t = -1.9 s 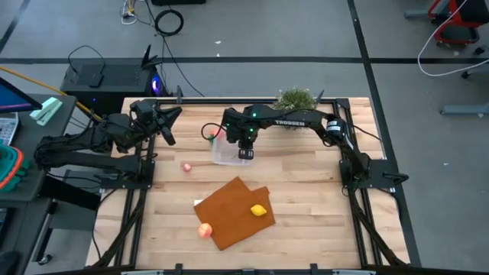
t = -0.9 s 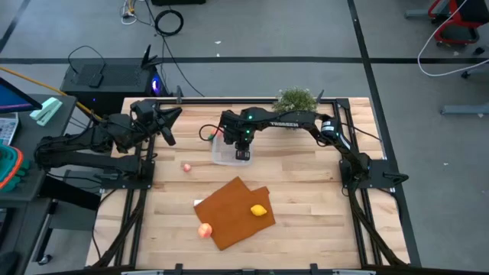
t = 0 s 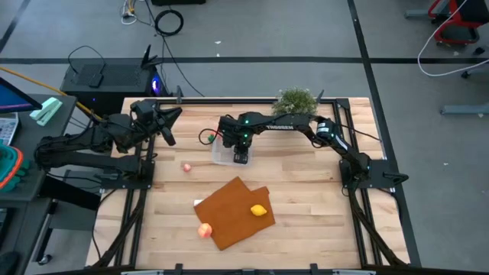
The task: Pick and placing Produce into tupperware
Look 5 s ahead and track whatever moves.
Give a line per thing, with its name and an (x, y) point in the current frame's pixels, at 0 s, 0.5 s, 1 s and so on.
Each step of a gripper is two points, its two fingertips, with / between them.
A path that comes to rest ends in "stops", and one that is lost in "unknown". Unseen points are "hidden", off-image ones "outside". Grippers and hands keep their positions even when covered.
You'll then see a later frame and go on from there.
robot's right gripper: (239, 153)/(239, 150) (240, 153)/(240, 149) (240, 153)/(241, 148) (238, 152)/(239, 146) (233, 150)/(234, 144) (234, 152)/(235, 147) (240, 155)/(240, 149) (244, 164)/(244, 158) (260, 190)/(260, 183) (269, 199)/(271, 193) (266, 203)/(267, 197)

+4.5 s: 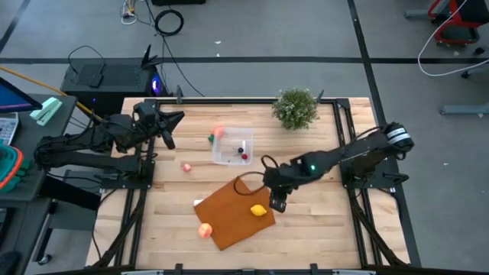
yellow lemon: (258, 210) (258, 210) (258, 210) (258, 210) hidden hidden hidden hidden hidden (256, 155) (245, 141)
robot's right gripper: (269, 199)/(271, 193) (266, 203)/(267, 197) (264, 207)/(265, 196) (262, 209)/(262, 197) (257, 215)/(256, 202) (259, 219)/(258, 205) (258, 216)/(257, 207) (260, 210)/(259, 201) (262, 190)/(261, 181) (257, 161)/(257, 153) (247, 150)/(247, 142)

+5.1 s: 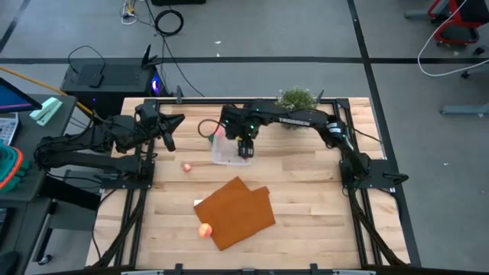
robot's right gripper: (243, 147)/(244, 139) (239, 141)/(240, 133) (236, 142)/(237, 135) (234, 143)/(235, 136) (235, 148)/(236, 140) (235, 147)/(236, 140) (236, 149)/(237, 140) (235, 147)/(235, 136) (236, 144)/(237, 132) (255, 143)/(256, 133) (282, 157)/(284, 150)

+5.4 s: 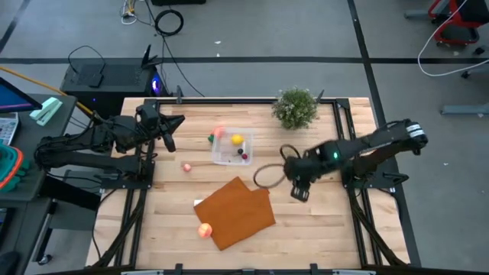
robot's left gripper: (184, 116)/(185, 117) (195, 158)/(195, 159) (208, 183)/(208, 185) (200, 211)/(199, 218) (200, 223)/(197, 238) (202, 221)/(198, 237) (206, 223)/(203, 239) (210, 222)/(205, 238) (208, 221)/(206, 237) (208, 221)/(205, 242) (210, 220)/(205, 241)
robot's right gripper: (294, 185)/(296, 178) (291, 200)/(293, 194) (290, 198)/(293, 191) (289, 193)/(292, 186) stops

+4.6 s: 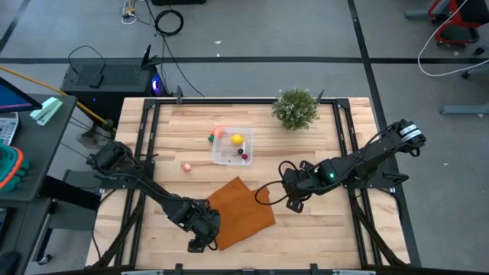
robot's left gripper: (208, 220)/(205, 242) (209, 220)/(204, 242) (210, 221)/(205, 241) (209, 222)/(205, 240) (207, 223)/(204, 237) (205, 216)/(201, 231) (214, 199)/(212, 213) (223, 169)/(222, 183) (229, 137)/(232, 149) (229, 139)/(231, 150) (226, 142)/(226, 153)

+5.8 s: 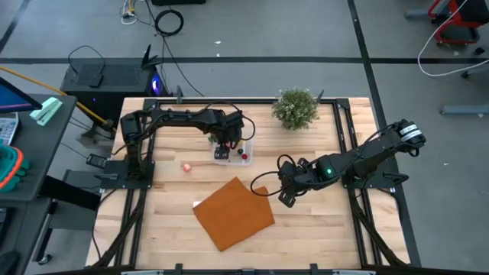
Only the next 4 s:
orange toy carrot: (217, 134) (217, 134) (217, 134) (215, 132) hidden hidden (209, 126) stops
robot's left gripper: (228, 138)/(227, 150) (226, 137)/(227, 148) (227, 136)/(227, 148) (225, 140)/(225, 151) (226, 139)/(227, 150) (226, 138)/(226, 152) (223, 125)/(225, 139) (205, 116)/(208, 130) (206, 105)/(209, 119)

